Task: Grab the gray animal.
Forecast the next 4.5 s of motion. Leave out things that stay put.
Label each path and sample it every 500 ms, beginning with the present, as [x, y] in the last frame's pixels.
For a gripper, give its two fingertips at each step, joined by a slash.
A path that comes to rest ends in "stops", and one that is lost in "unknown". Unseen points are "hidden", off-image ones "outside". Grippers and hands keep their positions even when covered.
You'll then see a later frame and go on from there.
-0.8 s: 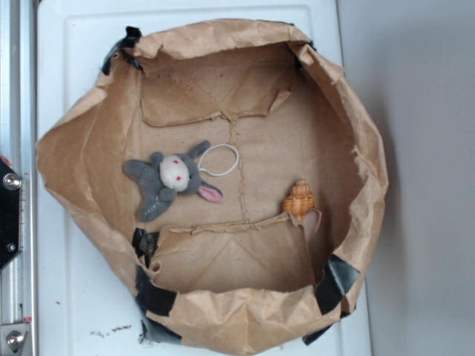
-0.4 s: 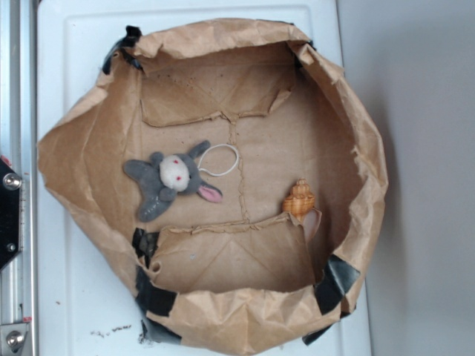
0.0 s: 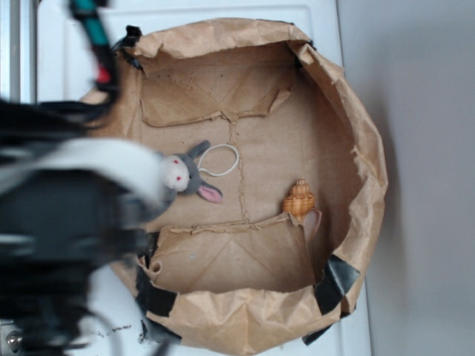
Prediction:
gray plush bunny: [171, 179] [171, 179] [171, 179] [171, 179] [171, 179] [170, 178] [170, 169] [168, 168] [160, 161] [176, 158]
black robot gripper: [45, 341]/[63, 208] [180, 247]/[201, 126] [158, 237]/[183, 128] [136, 228]/[165, 129] [154, 220]/[177, 132] [177, 211]/[189, 135] [183, 193]/[183, 140] [181, 188]/[179, 147] [176, 181]/[171, 140] [197, 176]/[191, 133]

